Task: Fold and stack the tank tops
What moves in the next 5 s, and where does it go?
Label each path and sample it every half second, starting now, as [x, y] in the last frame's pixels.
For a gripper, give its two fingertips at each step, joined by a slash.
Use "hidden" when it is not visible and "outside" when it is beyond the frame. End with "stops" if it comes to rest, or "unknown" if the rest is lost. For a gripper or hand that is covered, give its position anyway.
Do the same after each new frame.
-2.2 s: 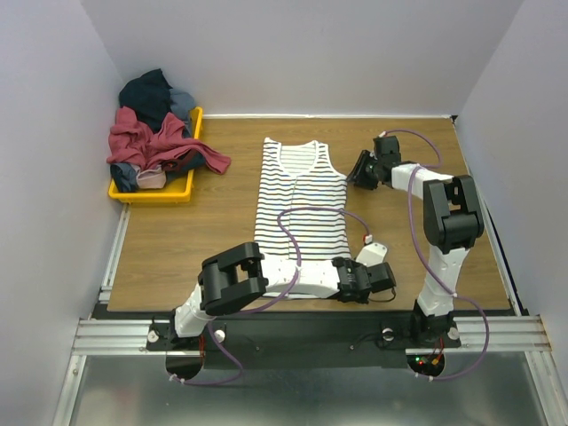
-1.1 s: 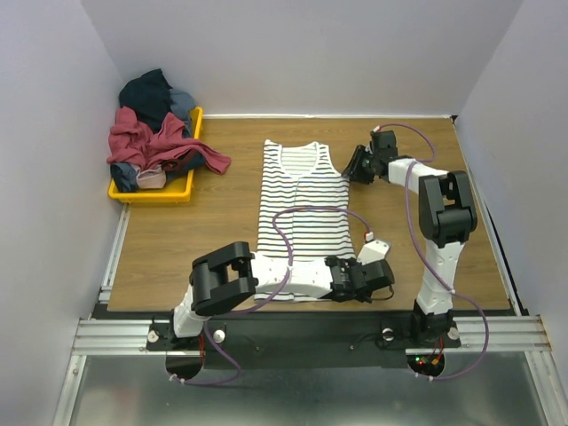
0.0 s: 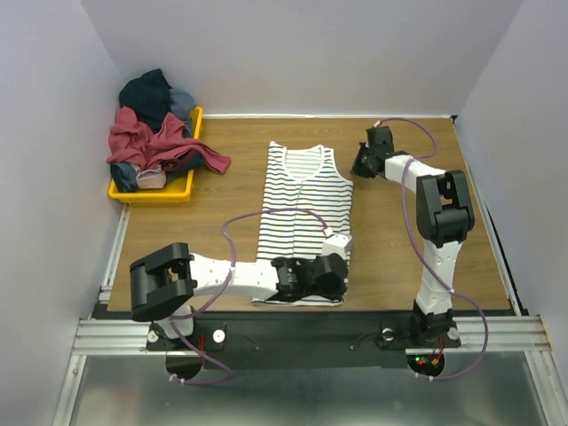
black-and-white striped tank top: [304, 225] [304, 225] [303, 225] [303, 225] [303, 225] [303, 225] [300, 225] [297, 224] [294, 225] stops
robot's left gripper: [344, 288]/[344, 288] [329, 289]/[329, 289] [327, 291]/[327, 291] [327, 291]/[327, 291] [327, 291]/[327, 291] [327, 292]/[327, 292] [326, 290]/[326, 290] [316, 291]/[316, 291] [306, 294]/[306, 294] [298, 295]/[298, 295] [294, 294]/[294, 294]
robot's right gripper: [349, 171]/[350, 171] [336, 162]/[337, 162] [348, 170]/[358, 174] [352, 176]/[361, 181] [349, 183]/[358, 188] [351, 184]/[353, 185] [347, 176]/[348, 176] [323, 168]/[324, 169] [307, 170]/[307, 170] [300, 173]/[301, 173] [297, 171]/[298, 171]

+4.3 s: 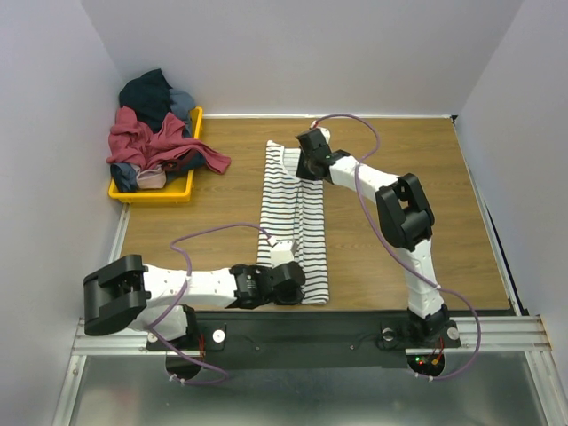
robot's left gripper: [302, 295]/[302, 295] [295, 295]/[295, 295] [293, 294]/[293, 294] [290, 296]/[290, 296] [279, 286]/[291, 284] [251, 273]/[259, 268] [249, 289]/[262, 282] [248, 295]/[262, 287] [242, 295]/[257, 289] [247, 297]/[256, 295] [245, 300]/[260, 295]
robot's right gripper: [301, 172]/[302, 172] [299, 172]/[300, 172] [296, 172]/[297, 172] [290, 173]/[297, 174] [284, 162]/[304, 165] [312, 204]/[331, 206] [322, 267]/[341, 269] [319, 282]/[338, 286] [310, 300]/[325, 303] [308, 304]/[321, 308] [312, 302]/[320, 304]

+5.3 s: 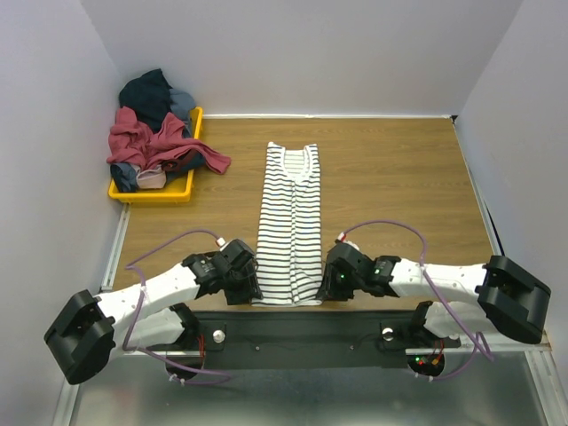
robot's left gripper: [248, 301]/[262, 296] [254, 301]/[264, 297] [260, 301]/[262, 301] stops
robot's right gripper: [318, 296]/[323, 297] [319, 293]/[338, 295] [330, 291]/[349, 295] [333, 283]/[354, 287] [327, 288]/[348, 290] [325, 290]/[346, 292] [324, 288]/[343, 290] [322, 290]/[336, 292] [316, 294]/[329, 295] [320, 299]/[334, 302] [321, 298]/[327, 299]

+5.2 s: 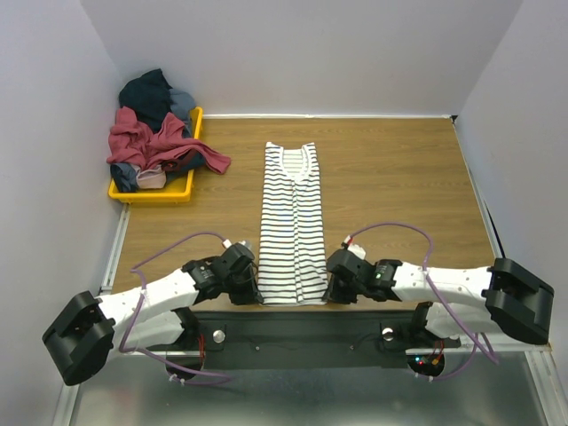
black-and-white striped tank top: [293, 227] [292, 217] [290, 197] [292, 189] [291, 183] [289, 172] [288, 171] [288, 171] [289, 168] [292, 165] [295, 166]
robot's left gripper: [261, 300]/[262, 300] [275, 270]/[276, 270] [265, 219]/[266, 218] [270, 194]/[271, 193] [267, 188]/[268, 187] [264, 175]/[265, 174] [254, 166]/[268, 156] [283, 204]/[283, 204] [281, 213]/[282, 213] [275, 217]/[277, 216] [262, 213]/[275, 204]
robot's right gripper: [325, 299]/[325, 299] [316, 277]/[316, 277] [318, 228]/[318, 228] [317, 201]/[317, 201] [313, 185]/[313, 185] [309, 173]/[315, 174] [304, 159]/[326, 163] [296, 177]/[306, 177] [291, 171]/[300, 172] [296, 165]/[313, 168] [318, 172]/[339, 176]

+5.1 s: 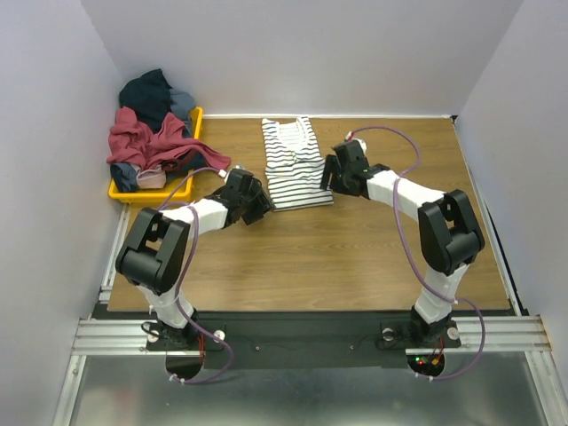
black-and-white striped tank top: [296, 166] [296, 166] [296, 166] [308, 180] [313, 221] [312, 228] [311, 231] [311, 232] [309, 233] stops
robot's left gripper: [262, 216]/[275, 206] [268, 210]/[278, 202] [275, 208]/[277, 206] [279, 217]/[279, 217] [274, 259]/[274, 259] [271, 267]/[271, 267] [275, 273]/[275, 273] [276, 276]/[276, 276] [276, 278]/[276, 278] [271, 259]/[276, 258] [285, 236]/[287, 236]
robot's right gripper: [323, 184]/[344, 189] [325, 194]/[342, 199] [326, 195]/[332, 198] [335, 216]/[336, 217] [331, 268]/[332, 268] [328, 270]/[342, 276] [328, 283]/[341, 290] [332, 290]/[337, 293] [334, 289]/[339, 292] [332, 286]/[341, 291] [338, 288]/[339, 289]

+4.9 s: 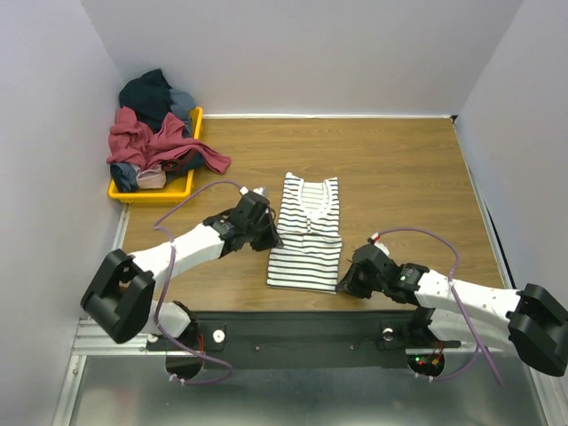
black-and-white striped tank top: [306, 235] [306, 235] [306, 235] [306, 235] [306, 235] [306, 235] [306, 235] [306, 234] [304, 231] [301, 224] [300, 205]
robot's left gripper: [281, 243]/[283, 243] [288, 237]/[289, 237] [279, 225]/[279, 225] [262, 219]/[271, 215] [250, 274]/[263, 269] [258, 282]/[273, 278] [267, 282]/[277, 279] [271, 282]/[271, 282] [270, 284]/[270, 284] [271, 231]/[271, 231] [282, 191]/[282, 191]
robot's right gripper: [337, 288]/[339, 289] [338, 289]/[338, 289] [339, 289]/[339, 289] [332, 284]/[343, 290] [332, 286]/[342, 291] [329, 288]/[339, 292] [328, 289]/[336, 293] [334, 292]/[334, 292] [328, 294]/[328, 294] [317, 256]/[317, 256] [322, 219]/[322, 219]

